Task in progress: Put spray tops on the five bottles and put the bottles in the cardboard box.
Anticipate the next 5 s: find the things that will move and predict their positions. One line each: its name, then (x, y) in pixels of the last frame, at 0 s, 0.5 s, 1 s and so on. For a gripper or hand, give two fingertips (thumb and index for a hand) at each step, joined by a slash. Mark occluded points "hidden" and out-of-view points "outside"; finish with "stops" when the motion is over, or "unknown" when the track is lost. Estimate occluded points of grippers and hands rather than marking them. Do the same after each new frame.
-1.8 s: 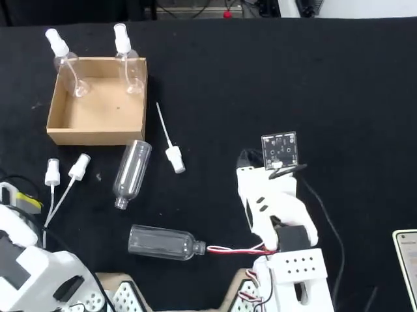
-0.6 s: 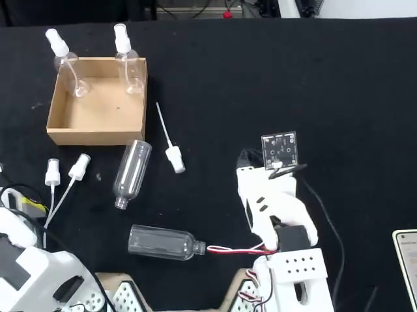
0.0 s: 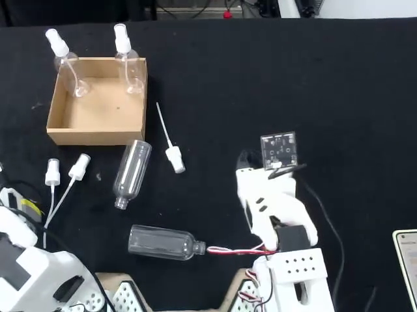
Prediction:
white spray top: (74, 177) (74, 177) (74, 177) (74, 177) (74, 177) (74, 177) (73, 178) (72, 180) (79, 165) (115, 106) (170, 63)
left gripper: (0, 209)/(16, 197) (0, 213)/(11, 200) outside outside outside outside outside outside outside (10, 172)/(26, 162) (48, 131)/(89, 128)
right gripper: (244, 151)/(250, 150) (190, 161)/(196, 158) (146, 163)/(157, 161) (102, 164)/(118, 163) (74, 165)/(93, 166) (71, 166)/(89, 169) (71, 167)/(84, 170) (65, 168)/(78, 167) (68, 150)/(83, 146) (103, 88)/(121, 83) (156, 49)/(180, 42)

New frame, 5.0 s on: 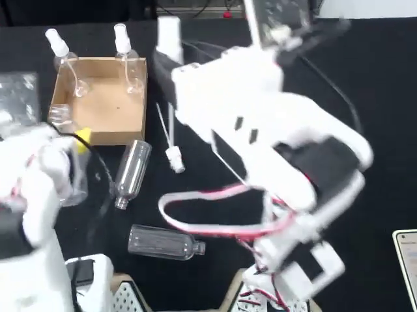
white spray top: (170, 63) (261, 76) (235, 65) (209, 54) (190, 48) (184, 51) (175, 72) (167, 102) (161, 124) (161, 133) (161, 139)
clear plastic bottle: (67, 158) (132, 157) (143, 160) (153, 162) (159, 163) stops
left gripper: (48, 131)/(89, 128) (116, 132)/(158, 140) (128, 134)/(168, 143) (140, 135)/(178, 146) (147, 136)/(184, 148) stops
right gripper: (156, 49)/(180, 42) (250, 62)/(281, 58) (225, 51)/(255, 47) (200, 40)/(228, 36) (182, 35)/(209, 30) (175, 36)/(200, 30) (166, 59)/(190, 51) (159, 92)/(181, 83) (150, 117)/(171, 103) (152, 128)/(173, 113) (152, 135)/(175, 118)

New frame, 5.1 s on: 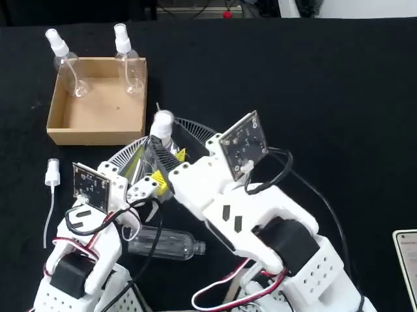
white spray top: (160, 140) (160, 138) (122, 119) (101, 83) (88, 60) (80, 59) (80, 65) (82, 68) (84, 67) (87, 65) (89, 64)
clear plastic bottle: (159, 164) (159, 163) (128, 143) (111, 113) (99, 92) (90, 89) (90, 93) (91, 96) (93, 93) (96, 89) (97, 87)
left gripper: (147, 136)/(185, 149) (147, 136)/(185, 148) (109, 121)/(151, 124) (90, 90)/(132, 89) (78, 70)/(118, 66) (69, 69)/(106, 63) (69, 76)/(104, 69) (71, 76)/(104, 70) (74, 73)/(105, 66) (78, 71)/(108, 64) (80, 69)/(109, 63)
right gripper: (151, 136)/(174, 118) (190, 114)/(205, 105) (234, 116)/(246, 114) (244, 131)/(255, 130) (244, 138)/(255, 137) stops

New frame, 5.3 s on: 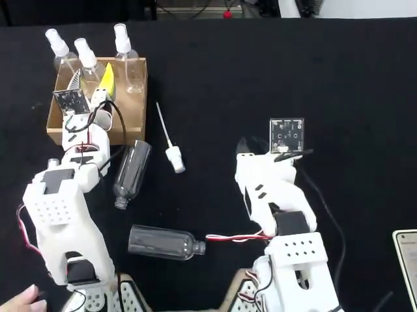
human hand: (16, 311)/(34, 287) (15, 311)/(33, 285) (15, 311)/(33, 282) (15, 310)/(34, 280) (18, 311)/(38, 281) (17, 311)/(36, 284) (13, 311)/(31, 294) (15, 311)/(34, 292) (11, 310)/(29, 281) (9, 305)/(31, 275) (17, 304)/(36, 279)

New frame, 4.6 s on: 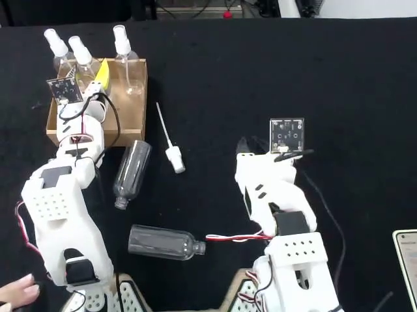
white spray top: (84, 60) (84, 60) (85, 62) (89, 64) (93, 67) (90, 65) stops
left gripper: (75, 65)/(105, 58) (75, 65)/(105, 58) (76, 67)/(106, 60) (76, 68)/(111, 61) (76, 68)/(115, 62) (76, 68)/(111, 62) (75, 69)/(109, 62) (74, 71)/(108, 64) (73, 74)/(108, 66) (67, 80)/(103, 72) (52, 93)/(91, 83)
human hand: (10, 305)/(31, 276) (19, 304)/(38, 279) (22, 303)/(40, 281) (20, 304)/(39, 281) (18, 305)/(38, 281) (13, 309)/(34, 285) (8, 311)/(28, 285) outside outside outside outside

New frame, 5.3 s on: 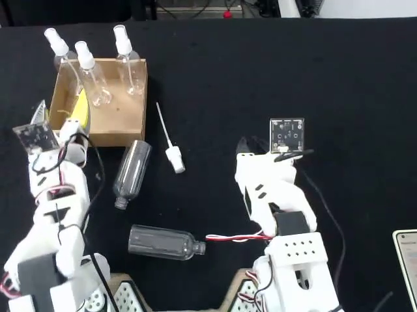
left gripper: (44, 100)/(83, 89) (19, 124)/(56, 108) (6, 145)/(45, 124) (14, 163)/(56, 145) (42, 178)/(83, 174) (70, 192)/(109, 203) (104, 199)/(128, 239) (137, 204)/(135, 259) (137, 213)/(141, 265) (143, 215)/(144, 271) (146, 214)/(148, 272)
right gripper: (243, 137)/(254, 136) (243, 139)/(254, 138) (238, 143)/(249, 141) (234, 146)/(245, 144) (234, 146)/(245, 144) (234, 146)/(245, 144) (252, 138)/(263, 138) (268, 133)/(279, 133) stops

